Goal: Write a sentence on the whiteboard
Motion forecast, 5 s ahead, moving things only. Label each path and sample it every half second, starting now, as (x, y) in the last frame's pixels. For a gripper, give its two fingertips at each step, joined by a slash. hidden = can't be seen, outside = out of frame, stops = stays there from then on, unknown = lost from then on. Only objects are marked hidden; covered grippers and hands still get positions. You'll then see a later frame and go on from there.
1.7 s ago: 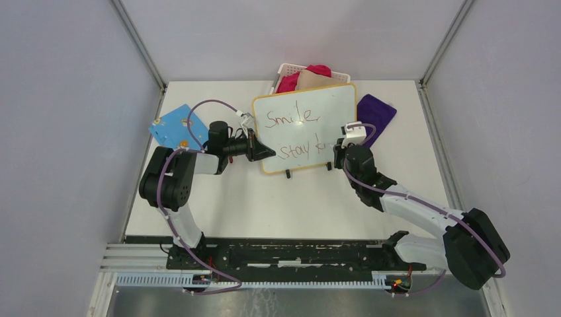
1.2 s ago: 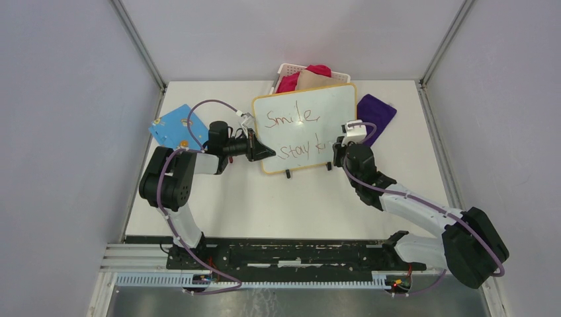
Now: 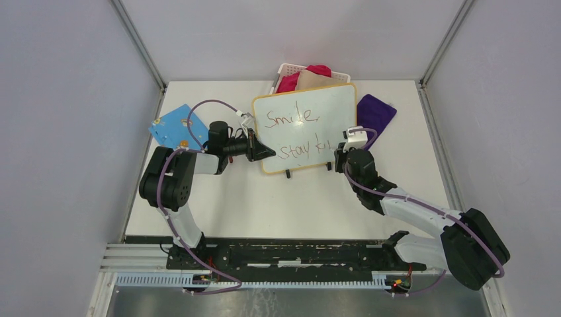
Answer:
white marker: (339, 152) (338, 148) (340, 145) (343, 147) (345, 150) (349, 145) (352, 135) (352, 136) (353, 143) stops
robot's right gripper: (337, 151)/(339, 151) (336, 147)/(338, 147) (338, 144)/(340, 144) (341, 144)/(344, 144) (343, 149)/(345, 148) (347, 139)/(349, 139) (350, 131)/(352, 131) (350, 132)/(352, 132) (351, 140)/(353, 140) (351, 148)/(354, 148) (351, 146)/(353, 146)

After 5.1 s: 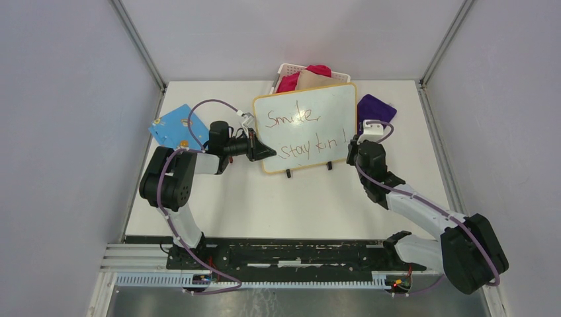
white marker: (353, 145) (351, 146) (349, 146) (351, 147) (353, 147) (354, 147) (344, 146) (334, 145) (333, 144) (334, 144) (338, 144)
robot's right gripper: (351, 145)/(353, 145) (349, 144)/(352, 144) (344, 144)/(347, 144) (345, 151)/(347, 151) (351, 150)/(353, 150) (353, 143)/(355, 143) (338, 143)/(340, 143) (330, 140)/(332, 140) stops

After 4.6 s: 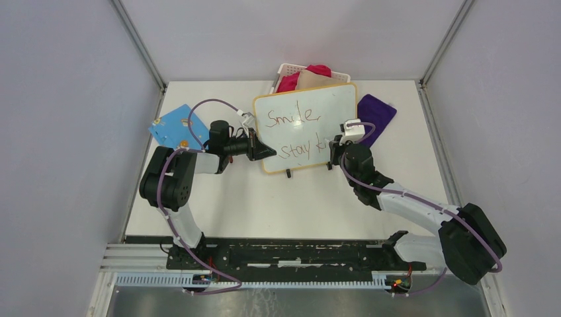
white marker: (335, 144) (339, 144) (344, 145) (358, 157) (363, 161) (362, 160) stops
robot's right gripper: (332, 142)/(334, 142) (333, 142)/(335, 142) (344, 136)/(346, 135) (363, 156)/(365, 157) stops

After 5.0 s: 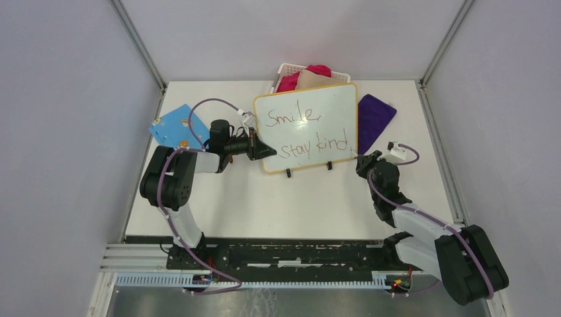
robot's left gripper: (275, 152)/(276, 153) (275, 152)/(276, 153) (268, 160)/(276, 163) (243, 148)/(261, 152) (214, 147)/(236, 139) (214, 161)/(236, 154) (219, 161)/(235, 155) (220, 161)/(231, 156) (221, 159)/(230, 156) (224, 159)/(229, 157) (226, 158)/(230, 157)
robot's right gripper: (360, 156)/(362, 156) (361, 150)/(362, 150) (362, 147)/(364, 148) (356, 146)/(358, 146) (355, 148)/(357, 147) stops

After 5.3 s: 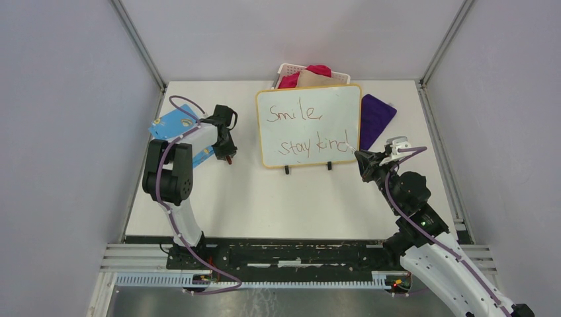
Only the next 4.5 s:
white marker: (359, 153) (359, 153) (359, 151) (330, 131) (297, 150) (308, 155) (301, 153) (295, 149) (289, 147) (288, 145)
red marker cap: (229, 159) (228, 159) (226, 147) (232, 119) (235, 103) (253, 101) (262, 107) (266, 107) (269, 110) (267, 112)
robot's left gripper: (225, 159)/(231, 157) (227, 158)/(228, 158) (224, 145)/(225, 145) (232, 113)/(233, 112) (232, 99)/(233, 98) (250, 95)/(250, 94) (259, 100)/(259, 99) (264, 102)/(264, 101) stops
robot's right gripper: (356, 151)/(359, 150) (357, 151)/(359, 150) (356, 148)/(358, 148) (327, 121)/(329, 120) (296, 156)/(299, 153) (308, 157)/(311, 156) (300, 155)/(303, 153) (294, 150)/(297, 148) (290, 148)/(293, 147) (289, 148)/(292, 146)

